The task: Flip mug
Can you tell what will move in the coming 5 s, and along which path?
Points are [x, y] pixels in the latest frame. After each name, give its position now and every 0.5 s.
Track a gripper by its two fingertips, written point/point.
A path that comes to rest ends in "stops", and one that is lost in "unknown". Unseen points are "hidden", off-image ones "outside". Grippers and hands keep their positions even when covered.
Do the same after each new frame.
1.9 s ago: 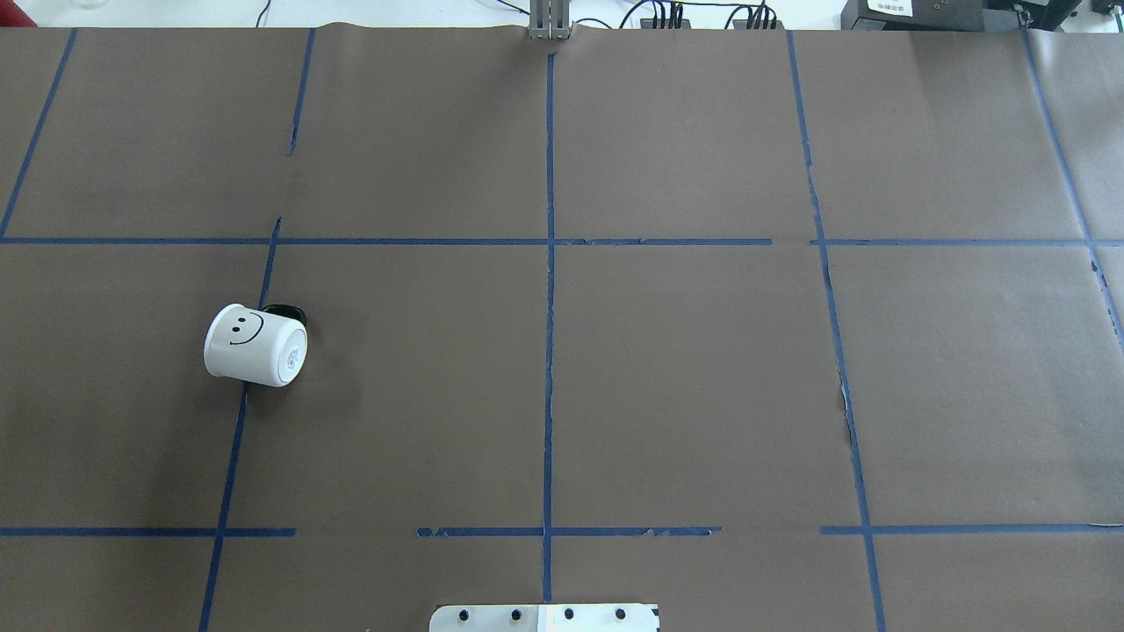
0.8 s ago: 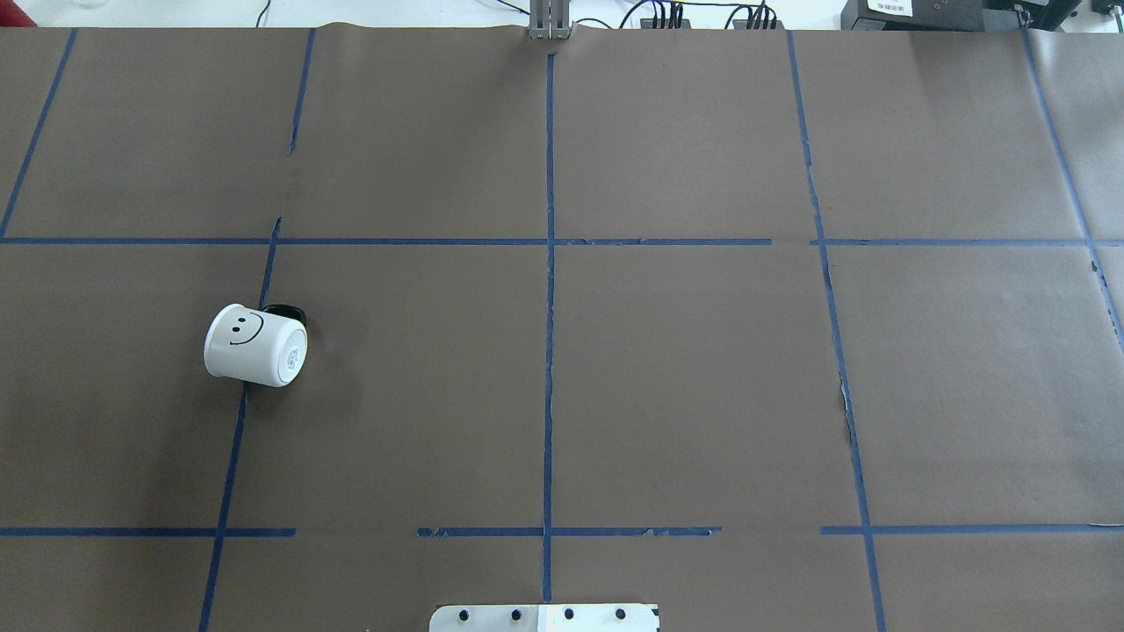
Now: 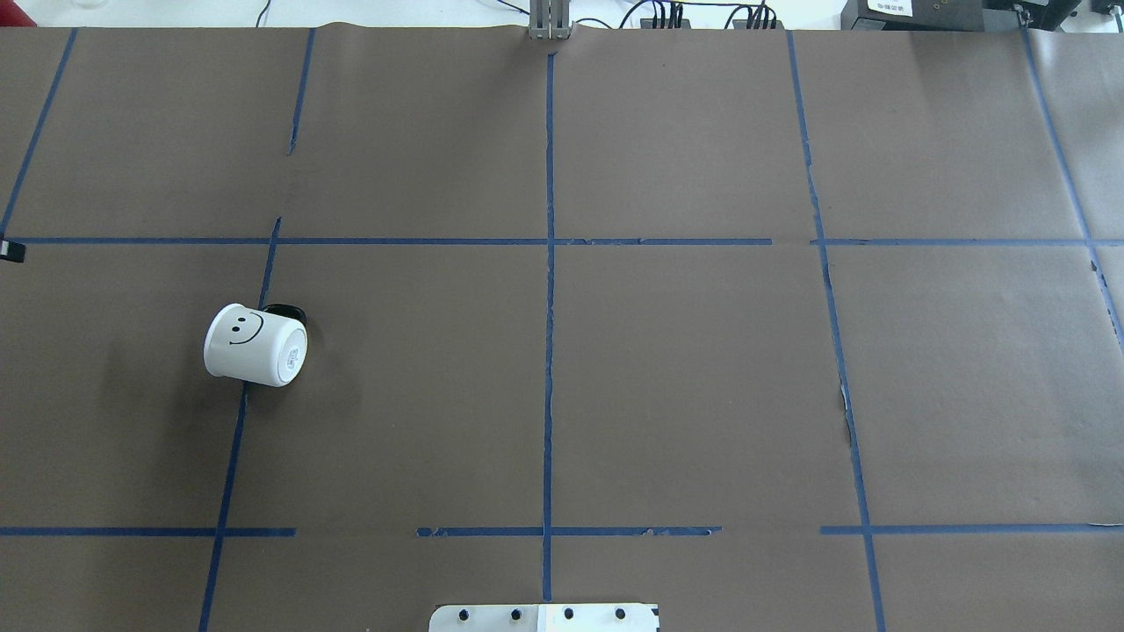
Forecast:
white smiley mug with black handle: [256, 344] [256, 344] [256, 344] [256, 344] [260, 346] [281, 354] [307, 361] [347, 356] [447, 358] [517, 345] [530, 342]
robot's left gripper: outside/[24, 252] [81, 283]/[134, 271] [178, 302]/[216, 291] [223, 329]/[247, 327] [245, 354]/[261, 356] [275, 374]/[277, 374] [313, 369]/[315, 368] [388, 349]/[392, 347] [496, 358]/[502, 355] [571, 336]/[577, 333] [555, 333]/[561, 332]

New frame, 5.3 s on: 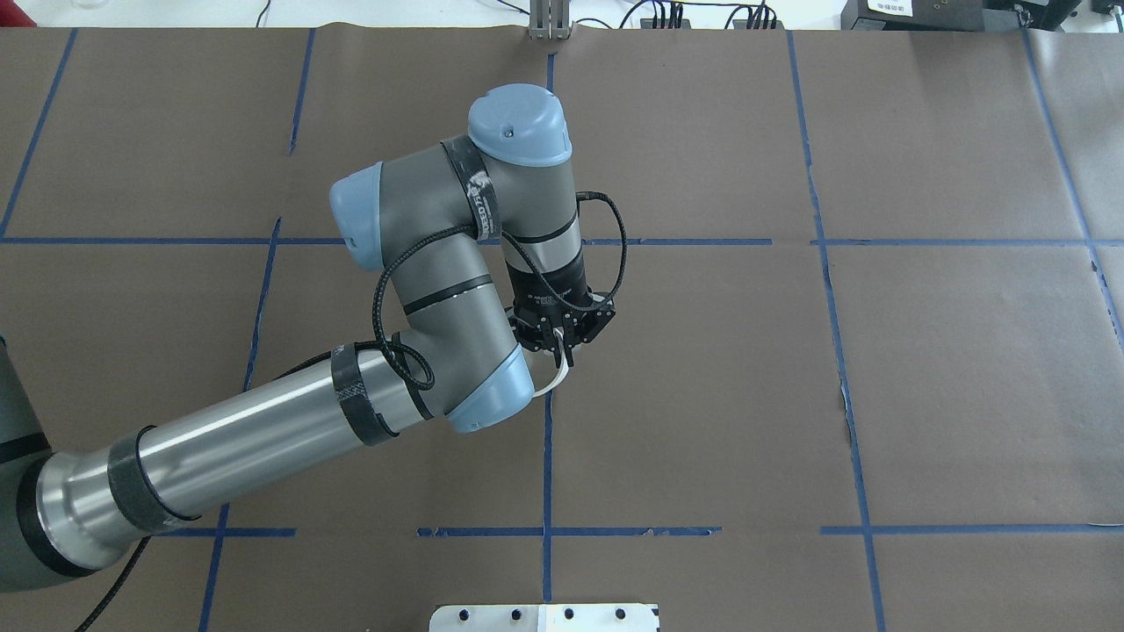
white smiley mug with black handle: [530, 356] [538, 385] stops
robot's left gripper: [560, 360]/[566, 359] [566, 398]/[574, 397] [554, 402]/[601, 396] [461, 349]/[537, 336] [285, 238]/[357, 235] [43, 188]/[109, 207] outside outside stops

